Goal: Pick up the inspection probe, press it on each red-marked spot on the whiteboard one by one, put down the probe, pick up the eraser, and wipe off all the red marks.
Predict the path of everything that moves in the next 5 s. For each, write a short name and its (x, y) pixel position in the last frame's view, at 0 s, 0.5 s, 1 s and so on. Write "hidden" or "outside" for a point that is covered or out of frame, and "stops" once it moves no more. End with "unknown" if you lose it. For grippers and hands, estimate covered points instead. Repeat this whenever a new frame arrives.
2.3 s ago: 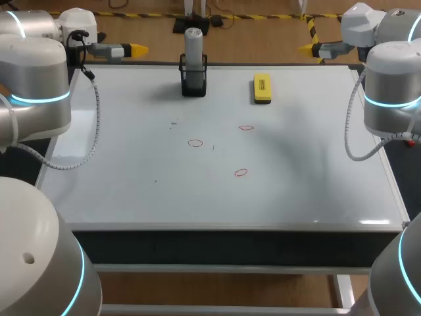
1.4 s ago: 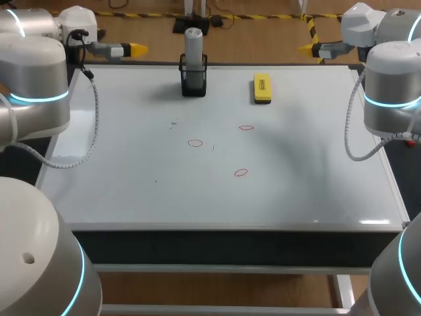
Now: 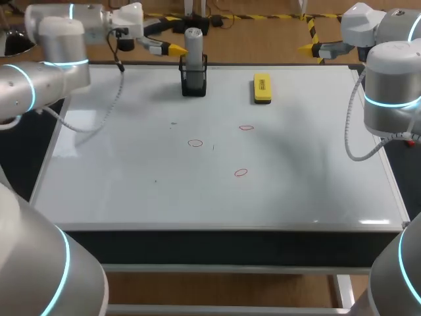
grey cylindrical inspection probe: (194, 59) (194, 59) (194, 59) (194, 58) (194, 53) (193, 44) (191, 35) (185, 27) (163, 35) (138, 47) (112, 59)
robot's left gripper: (185, 35) (196, 41) (203, 40) (206, 43) (204, 44) (203, 36) (202, 23) (196, 12) (172, 17) (139, 35) (117, 46)

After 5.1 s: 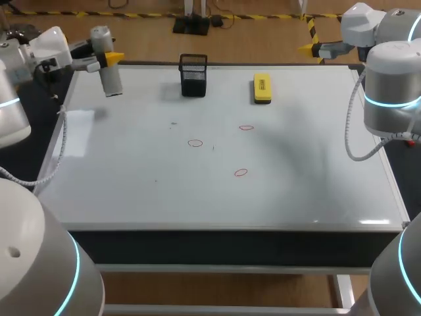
robot's right gripper: (319, 35) (314, 38) (288, 44) (273, 42) (272, 41) (261, 49) (260, 63) (266, 72) (266, 81) (264, 85) (264, 85)

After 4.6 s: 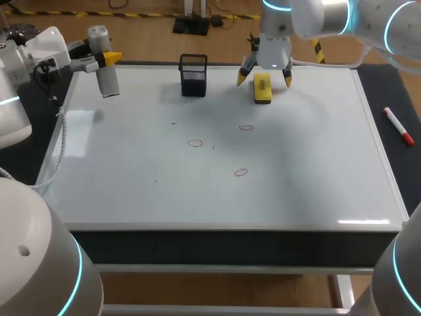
grey cylindrical inspection probe: (103, 61) (103, 61) (103, 61) (103, 61) (103, 61) (107, 61) (117, 63) (161, 74) (181, 93) (192, 108) (193, 112)
yellow whiteboard eraser: (262, 88) (265, 87) (273, 76) (299, 75) (328, 83) (338, 86) (341, 88) stops
robot's left gripper: (110, 46) (110, 46) (110, 46) (110, 46) (110, 46) (110, 46) (125, 47) (172, 62) (198, 77) (203, 97) (203, 102)
robot's right gripper: (264, 86) (265, 84) (273, 75) (303, 72) (333, 82) (346, 86) stops

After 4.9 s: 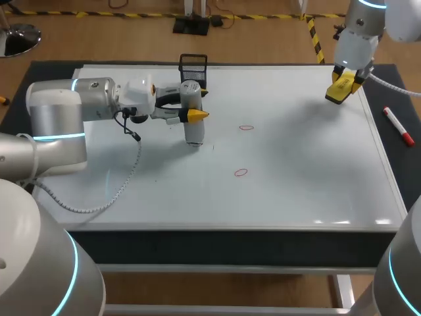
grey cylindrical inspection probe: (193, 112) (194, 113) (194, 115) (191, 110) (153, 102) (106, 103) (89, 105) stops
yellow whiteboard eraser: (341, 88) (341, 88) (341, 88) (341, 88) (341, 88) (341, 88) (340, 88) (316, 92) (271, 114) (229, 133) (199, 140)
robot's left gripper: (202, 101) (204, 104) (205, 105) (203, 100) (161, 90) (113, 89) (96, 92) stops
robot's right gripper: (346, 86) (346, 86) (346, 86) (346, 86) (346, 86) (346, 86) (346, 86) (320, 89) (273, 110) (229, 128) (198, 135)

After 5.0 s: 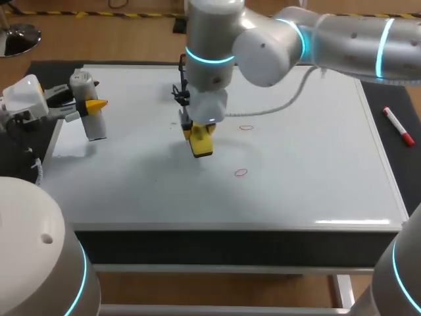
grey cylindrical inspection probe: (89, 105) (89, 105) (89, 105) (89, 105) (89, 105) (89, 105) (89, 105) (89, 105) (89, 105) (92, 105) (113, 104)
yellow whiteboard eraser: (200, 140) (188, 143) (193, 141) (203, 138) (221, 125) (244, 107) (282, 91) (311, 86) (328, 87) stops
robot's left gripper: (96, 91) (96, 91) (96, 91) (96, 91) (96, 91) (96, 91) (96, 91) (96, 91) (96, 91) (96, 91) (120, 91)
robot's right gripper: (199, 134) (185, 139) (188, 140) (200, 135) (214, 132) (233, 110) (286, 85) (324, 85) (332, 85) stops

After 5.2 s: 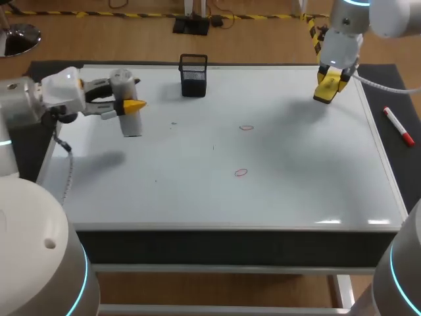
grey cylindrical inspection probe: (126, 103) (166, 99) (206, 95) (235, 94) (244, 97) (247, 99) (250, 100) (248, 98) (228, 98) (183, 105) (147, 111)
robot's left gripper: (136, 90) (182, 87) (221, 83) (249, 83) (256, 87) (260, 90) (261, 91) (262, 91) (241, 82) (193, 91) (147, 99)

